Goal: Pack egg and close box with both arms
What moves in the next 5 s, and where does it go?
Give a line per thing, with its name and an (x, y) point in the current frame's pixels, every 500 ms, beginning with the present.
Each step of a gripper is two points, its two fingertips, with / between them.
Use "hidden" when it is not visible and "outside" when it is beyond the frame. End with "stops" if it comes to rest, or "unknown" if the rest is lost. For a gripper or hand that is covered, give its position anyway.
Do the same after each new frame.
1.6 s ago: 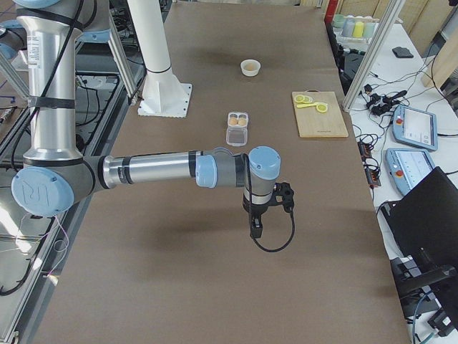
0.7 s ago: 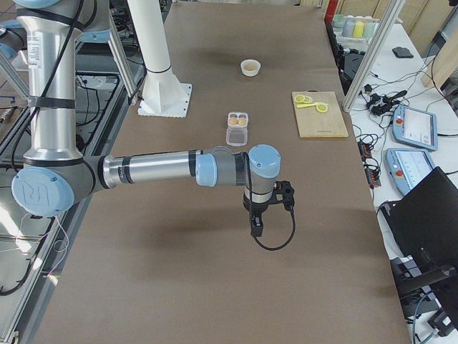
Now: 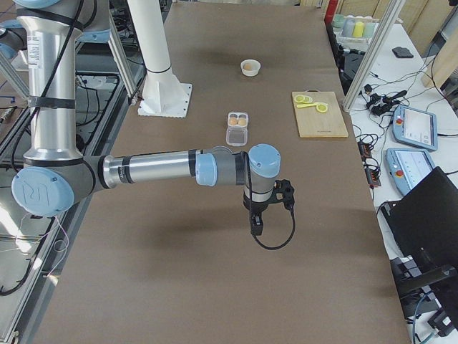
robot's left gripper: outside/(252, 1) outside/(253, 0) outside/(253, 1) outside/(257, 0) outside/(264, 2) (262, 12)/(265, 17) (256, 35)/(260, 41) (252, 51)/(257, 57) (247, 60)/(252, 67) stops
robot's right gripper: (251, 208)/(254, 232) (251, 208)/(254, 232) (251, 206)/(254, 230) (251, 204)/(254, 228) (251, 201)/(254, 225) (251, 200)/(254, 224) (251, 200)/(254, 224) (252, 185)/(257, 209) (252, 166)/(255, 190) (252, 163)/(254, 186) (252, 163)/(254, 186)

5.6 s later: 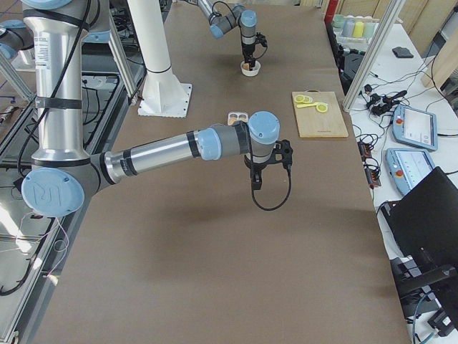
brown egg: (247, 67) (247, 67) (247, 67) (248, 67) (248, 67) (248, 67) (253, 57) (257, 49) (256, 63) (255, 76) (256, 88)
robot's left gripper: (245, 65)/(249, 72) (244, 66)/(248, 73) (243, 68)/(247, 74) (243, 69)/(246, 74) (243, 69)/(246, 74) (244, 68)/(247, 72) (249, 58)/(252, 61) (257, 49)/(260, 51) (259, 61)/(262, 63) (254, 79)/(256, 81) (255, 88)/(256, 91)

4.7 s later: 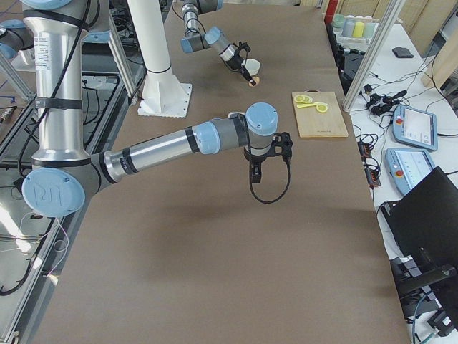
brown egg: (254, 81) (257, 92) (258, 97) (257, 102) (254, 105) (250, 108) (247, 109) (246, 111) (246, 111) stops
robot's left gripper: (253, 82)/(255, 84) (256, 92)/(257, 94) (258, 101)/(259, 103) (257, 102)/(258, 105) (254, 104)/(255, 107) (250, 108)/(251, 111) (247, 110)/(248, 113) (244, 111)/(245, 114) (245, 111)/(245, 113) (247, 109)/(247, 112) (251, 106)/(252, 108)

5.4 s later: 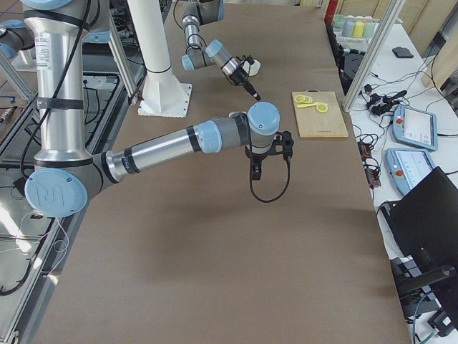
robot's left gripper: (259, 97)/(260, 99) (265, 90)/(268, 93) (254, 96)/(259, 100) (252, 102)/(254, 103) (255, 101)/(255, 101) (258, 99)/(258, 99) stops
robot's right gripper: (253, 152)/(254, 175) (257, 147)/(258, 170) (265, 139)/(266, 162) (272, 132)/(274, 154) (274, 130)/(275, 152) (270, 147)/(265, 170) (261, 144)/(254, 165) (248, 140)/(241, 159) (242, 135)/(237, 154) (243, 133)/(240, 152) (243, 131)/(239, 148)

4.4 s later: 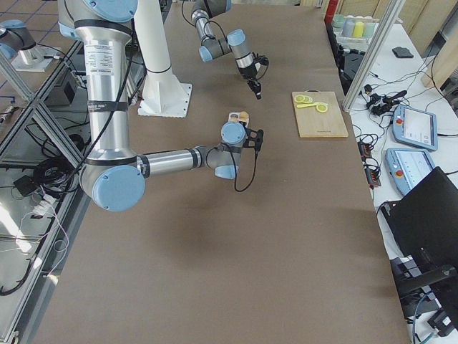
robot's right gripper: (243, 132)/(240, 151) (242, 133)/(239, 151) (242, 130)/(238, 146) (239, 136)/(236, 152) (238, 134)/(235, 150) (238, 134)/(235, 149) (237, 135)/(234, 149) (237, 136)/(234, 149) stops

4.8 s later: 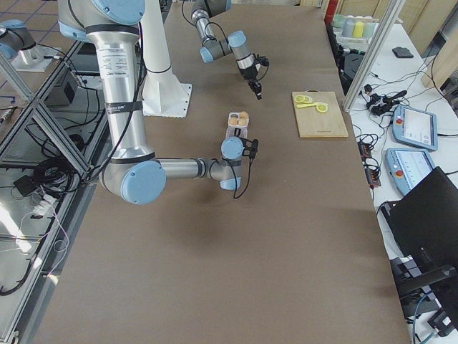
robot's right gripper: (236, 139)/(234, 147) (236, 139)/(234, 146) (236, 139)/(234, 146) (236, 140)/(235, 146) (236, 141)/(235, 144) (236, 141)/(235, 145) (236, 141)/(235, 145) (236, 141)/(235, 145) (236, 142)/(236, 144) (238, 141)/(238, 141) (239, 138)/(239, 138)

